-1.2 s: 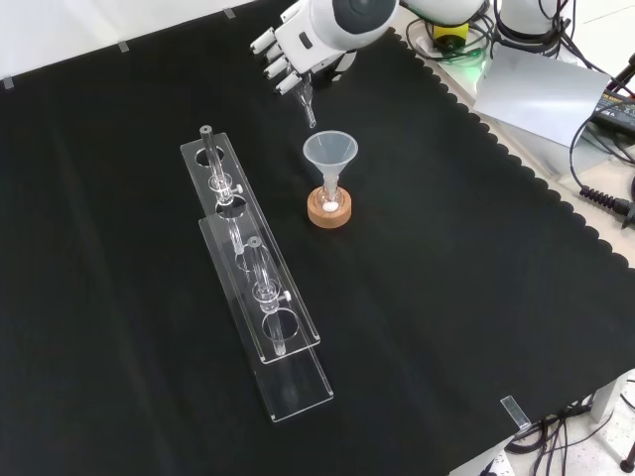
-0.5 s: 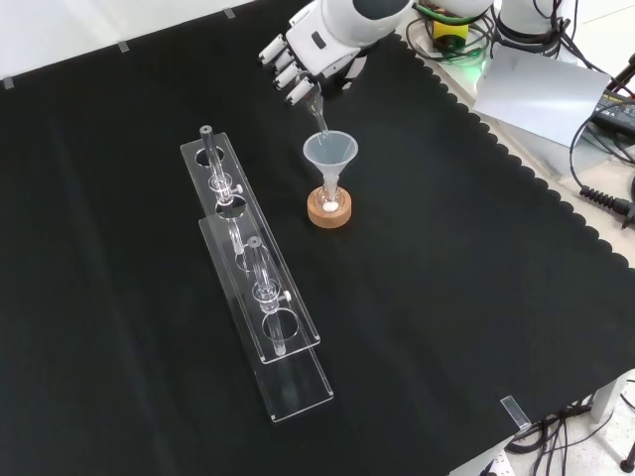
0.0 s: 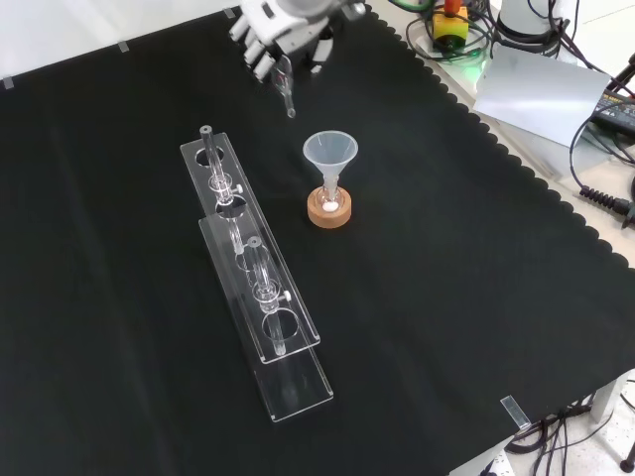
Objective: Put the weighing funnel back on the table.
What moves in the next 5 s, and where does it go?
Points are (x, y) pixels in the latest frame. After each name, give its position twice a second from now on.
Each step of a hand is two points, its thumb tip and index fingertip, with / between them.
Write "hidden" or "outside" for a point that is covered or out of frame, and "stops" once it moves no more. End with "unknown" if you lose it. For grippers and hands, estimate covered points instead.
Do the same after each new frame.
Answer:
glass weighing funnel: (284, 81) (282, 89) (295, 115) (281, 108) (257, 86) (255, 94) (254, 108) (253, 122) (252, 134) (251, 144) (251, 154)
white five-fingered robot hand: (308, 77)/(266, 79) (306, 83)/(264, 86) (317, 106)/(278, 113) (302, 102)/(263, 107) (277, 85)/(238, 84) (275, 93)/(237, 92) (274, 107)/(236, 105) (272, 121)/(235, 119) (271, 133)/(234, 130) (270, 142)/(234, 139) (269, 152)/(233, 148)

